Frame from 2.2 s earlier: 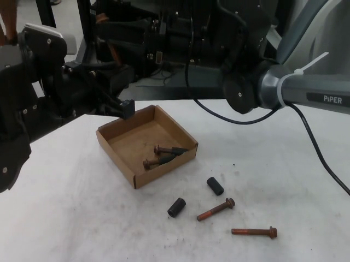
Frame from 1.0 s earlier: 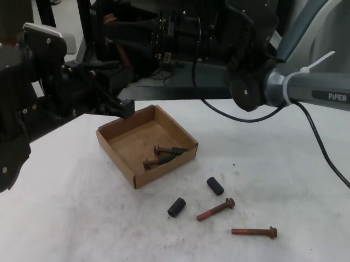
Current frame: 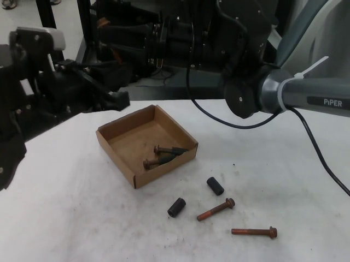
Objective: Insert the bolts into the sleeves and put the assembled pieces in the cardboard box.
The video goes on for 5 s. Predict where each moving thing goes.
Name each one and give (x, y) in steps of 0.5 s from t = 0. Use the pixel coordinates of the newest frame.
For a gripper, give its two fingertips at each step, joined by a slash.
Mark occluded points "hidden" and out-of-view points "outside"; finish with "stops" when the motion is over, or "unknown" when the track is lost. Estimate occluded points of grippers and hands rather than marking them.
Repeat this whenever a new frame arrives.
rusty bolt: (112, 44) (108, 47) (104, 53) (105, 71) (118, 96) (130, 120) (140, 136) (149, 151) stops
black sleeve: (124, 72) (108, 59) (105, 59) (106, 67) (119, 92) (131, 116) (140, 135) (148, 153) (148, 152) hidden hidden
left gripper: (130, 72)/(120, 67) (114, 60)/(105, 55) (111, 59)/(102, 54) (111, 67)/(103, 62) (123, 93)/(116, 87) (135, 118)/(130, 111) (141, 133)/(134, 123) (145, 145)/(136, 132) (125, 172)/(128, 151) (133, 203)/(146, 179) (140, 229)/(161, 202)
right gripper: (101, 37)/(104, 32) (102, 41)/(106, 37) (101, 44)/(105, 40) (111, 54)/(114, 48) (140, 71)/(143, 62) (170, 87)/(171, 75) (187, 96)/(191, 86) (201, 104)/(207, 96) (206, 127)/(214, 114) (217, 160)/(234, 149) (223, 188)/(248, 179)

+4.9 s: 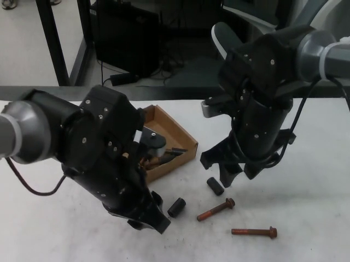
black sleeve: (215, 186) (215, 186) (215, 186) (217, 188) (225, 184) (246, 171) (271, 169) (272, 185) stops
left gripper: (139, 227)/(160, 201) (144, 235)/(166, 208) (145, 236)/(167, 209) (146, 236)/(168, 209) (157, 227)/(179, 202) (178, 217)/(200, 194) (190, 220)/(212, 197) (202, 213)/(224, 191) (204, 217)/(225, 196) (210, 211)/(231, 192) (209, 212)/(231, 193)
right gripper: (225, 186)/(250, 178) (216, 193)/(239, 182) (210, 202)/(232, 190) (209, 199)/(226, 190) (221, 193)/(230, 189) (244, 179)/(252, 177) (268, 177)/(277, 175) (269, 193)/(278, 190) stops

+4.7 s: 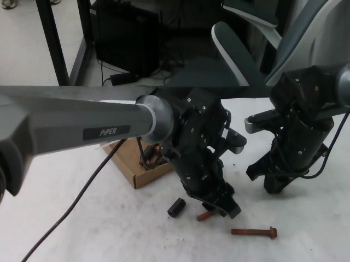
black sleeve: (272, 185) (272, 185) (271, 185) (270, 186) (261, 172) (247, 151) (228, 132) (205, 116) (193, 98) (189, 78) (188, 76)
rusty bolt: (217, 210) (217, 210) (218, 213) (220, 216) (215, 189) (209, 150) (202, 103) (196, 51) (195, 31) (199, 32) (193, 23)
left gripper: (211, 211)/(232, 192) (208, 213)/(230, 194) (213, 216)/(229, 201) (219, 218)/(228, 207) (215, 191)/(220, 184) (207, 151)/(212, 144) (202, 102)/(206, 95) (201, 46)/(201, 39) (202, 24)/(201, 17) (206, 25)/(205, 18) (200, 17)/(198, 10)
right gripper: (269, 193)/(278, 190) (269, 193)/(278, 190) (268, 193)/(277, 190) (267, 193)/(276, 190) (258, 178)/(263, 174) (244, 157)/(244, 150) (226, 139)/(223, 129) (204, 122)/(201, 112) (191, 103)/(189, 93) (185, 82)/(184, 73) (185, 80)/(184, 70)

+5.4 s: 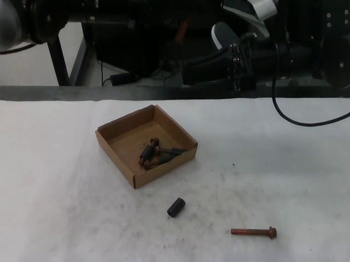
black sleeve: (188, 74) (186, 66) (184, 58) (183, 53) (182, 54) (181, 58) (183, 58) (187, 53) (190, 48) stops
rusty bolt: (188, 15) (188, 15) (189, 14) (189, 12) (190, 15) (191, 21) (191, 22) (191, 24) (189, 26) (188, 25) (193, 31)
left gripper: (195, 11)/(194, 4) (195, 11)/(194, 4) (196, 11)/(194, 4) (196, 9)/(194, 3) (197, 12)/(195, 6) (198, 18)/(196, 11) (198, 19)/(196, 12) (197, 23)/(194, 15) (193, 26)/(191, 18) (192, 25)/(189, 17) (196, 25)/(194, 16)
right gripper: (185, 78)/(184, 69) (183, 70)/(182, 61) (181, 62)/(180, 53) (180, 57)/(179, 48) (179, 58)/(178, 49) (178, 61)/(177, 52) (180, 62)/(179, 53) (183, 57)/(183, 48) (186, 51)/(185, 42) stops

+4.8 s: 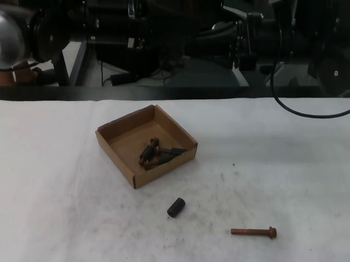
black sleeve: (189, 46) (189, 51) (200, 73) (219, 107) (243, 140) (265, 160) (269, 162) (269, 162) (269, 162) (267, 161) (258, 154)
rusty bolt: (189, 25) (199, 41) (208, 103) (218, 195) (224, 249) (224, 249) (224, 249) (224, 249) (224, 249) (220, 242) (191, 205)
left gripper: (192, 25)/(190, 16) (202, 26)/(199, 14) (201, 60)/(197, 42) (192, 115)/(188, 90) (188, 173)/(197, 160) (191, 224)/(223, 234) (201, 245)/(233, 252) (211, 248)/(242, 251) (213, 258)/(243, 260) (215, 251)/(225, 253) (186, 210)/(196, 212)
right gripper: (185, 50)/(185, 40) (185, 55)/(184, 45) (197, 78)/(196, 69) (216, 113)/(215, 104) (241, 147)/(242, 140) (262, 166)/(268, 164) (265, 169)/(272, 166) (265, 169)/(272, 166) (265, 169)/(272, 166) (264, 167)/(271, 165) (255, 161)/(262, 158)

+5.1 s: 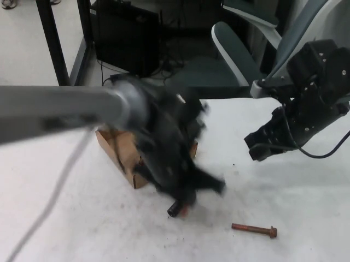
black sleeve: (256, 153) (234, 94) (214, 49) (196, 40) (190, 37) (182, 40) (178, 42) (180, 42) stops
rusty bolt: (185, 198) (187, 61) (191, 10) (195, 2) (195, 3) (190, 4) (184, 3) (178, 2) (173, 2) (175, 4) (190, 7)
left gripper: (180, 201)/(190, 204) (187, 65)/(188, 60) (194, 12)/(189, 8) (198, 2)/(193, 0) (198, 5)/(193, 1) (194, 6)/(189, 1) (188, 5)/(183, 1) (182, 3)/(177, 0) (177, 2)/(172, 0) (179, 5)/(174, 1) (194, 9)/(189, 3)
right gripper: (254, 159)/(260, 156) (231, 99)/(232, 91) (210, 53)/(209, 44) (193, 44)/(192, 35) (186, 41)/(186, 32) (178, 44)/(178, 34) (174, 46)/(174, 37) (176, 46)/(176, 37) stops

